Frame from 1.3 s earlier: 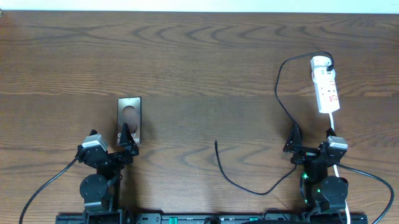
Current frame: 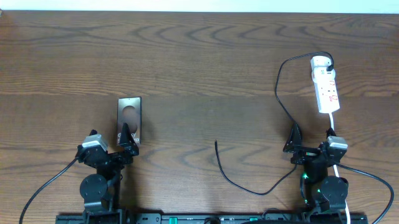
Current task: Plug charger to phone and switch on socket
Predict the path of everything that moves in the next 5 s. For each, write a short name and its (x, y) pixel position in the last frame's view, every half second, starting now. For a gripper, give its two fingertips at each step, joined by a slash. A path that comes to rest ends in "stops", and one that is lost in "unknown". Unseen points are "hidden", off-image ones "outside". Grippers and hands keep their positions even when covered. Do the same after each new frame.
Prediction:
robot's left gripper: (98, 130)/(126, 125) (98, 130)/(126, 125) (98, 130)/(126, 125) (98, 130)/(126, 125) (98, 130)/(126, 125) (100, 129)/(128, 125) (84, 95)/(117, 86) (100, 76)/(120, 70) (97, 80)/(129, 74) (103, 89)/(133, 87) (113, 105)/(140, 103)

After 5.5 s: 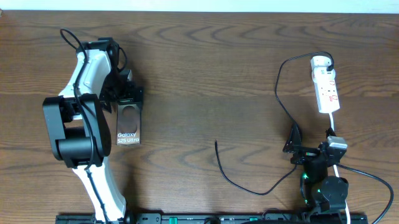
robot's left gripper: (115, 110)/(142, 108) (118, 110)/(146, 109) (119, 117)/(147, 116) (117, 117)/(144, 116) (118, 124)/(145, 122) (118, 122)/(145, 121) (118, 120)/(145, 120) (118, 121)/(145, 121) (120, 122)/(147, 123) stops

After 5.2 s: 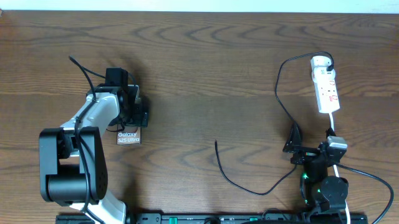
Galaxy smartphone: (129, 121) (129, 121) (129, 121) (130, 121) (130, 121) (130, 121) (131, 120) (129, 114) (123, 98) (137, 85) (149, 85)
robot's left gripper: (121, 120)/(145, 121) (121, 120)/(145, 122) (121, 119)/(146, 121) (124, 119)/(143, 120) (122, 119)/(145, 121) (124, 119)/(143, 121) (124, 119)/(143, 120) (123, 118)/(143, 118) (113, 95)/(136, 93) (131, 90)/(144, 76) (151, 95)/(142, 69)

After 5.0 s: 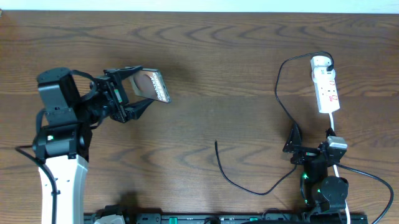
Galaxy smartphone: (149, 85) (149, 84) (149, 84) (148, 84) (147, 84) (143, 93) (137, 107) (142, 115) (150, 116) (156, 113) (164, 110)
robot's left gripper: (151, 95)/(142, 69) (153, 98)/(141, 71) (153, 98)/(141, 71) (153, 98)/(141, 71) (152, 97)/(140, 70) (150, 106)/(138, 81) (137, 121)/(128, 97) (143, 128)/(138, 104) (147, 130)/(144, 107) (155, 125)/(150, 102) (167, 122)/(161, 100)
robot's right gripper: (296, 124)/(329, 129) (296, 124)/(328, 129) (296, 124)/(329, 129) (284, 125)/(316, 123) (271, 88)/(302, 88) (228, 47)/(233, 53) (216, 57)/(214, 63) (201, 69)/(204, 75) (196, 95)/(206, 95) (178, 111)/(189, 106) (175, 112)/(185, 106)

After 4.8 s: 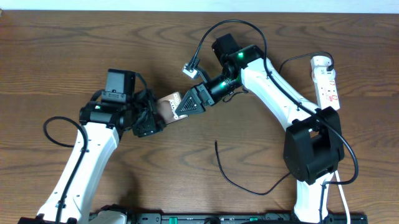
Galaxy smartphone: (162, 111) (166, 109) (170, 107) (170, 107) (170, 107) (170, 107) (170, 107) (173, 102) (178, 73) (182, 41) (178, 33)
robot's left gripper: (163, 123)/(157, 101) (169, 120)/(162, 98) (170, 120)/(163, 98) (170, 120)/(163, 98) (170, 120)/(163, 98) (170, 120)/(164, 98) (170, 120)/(164, 98) (172, 122)/(164, 95) (177, 101)/(175, 71) (174, 74)/(181, 50) (152, 42)/(158, 23)
robot's right gripper: (177, 112)/(187, 107) (173, 109)/(184, 105) (172, 108)/(183, 105) (172, 107)/(180, 106) (169, 114)/(175, 112) (172, 113)/(175, 112) (174, 112)/(174, 112) (174, 110)/(175, 110) (182, 84)/(182, 84) (189, 40)/(190, 40) (183, 21)/(183, 21)

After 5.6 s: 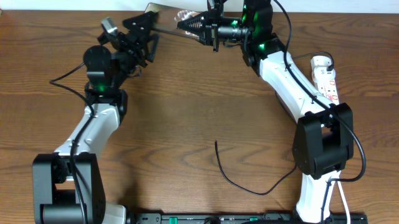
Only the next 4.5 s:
Galaxy smartphone: (173, 22) (166, 39) (163, 39) (160, 39) (157, 38) (156, 37) (149, 46) (138, 60) (127, 74) (114, 80)
robot's left gripper: (155, 33)/(152, 14) (149, 32)/(143, 12) (147, 28)/(143, 18) (145, 25)/(144, 24) (144, 25)/(143, 24) (144, 25)/(143, 24) (142, 24)/(142, 23) (99, 37)/(99, 37) (114, 55)/(113, 54) (112, 58)/(111, 58)
robot's right gripper: (180, 26)/(180, 27) (169, 42)/(169, 42) (166, 45)/(167, 45) (165, 44)/(165, 44) (164, 44)/(164, 44) (163, 43)/(164, 46) (154, 36)/(164, 57) (162, 37)/(172, 56) (188, 82)/(211, 94) (204, 124)/(234, 120)

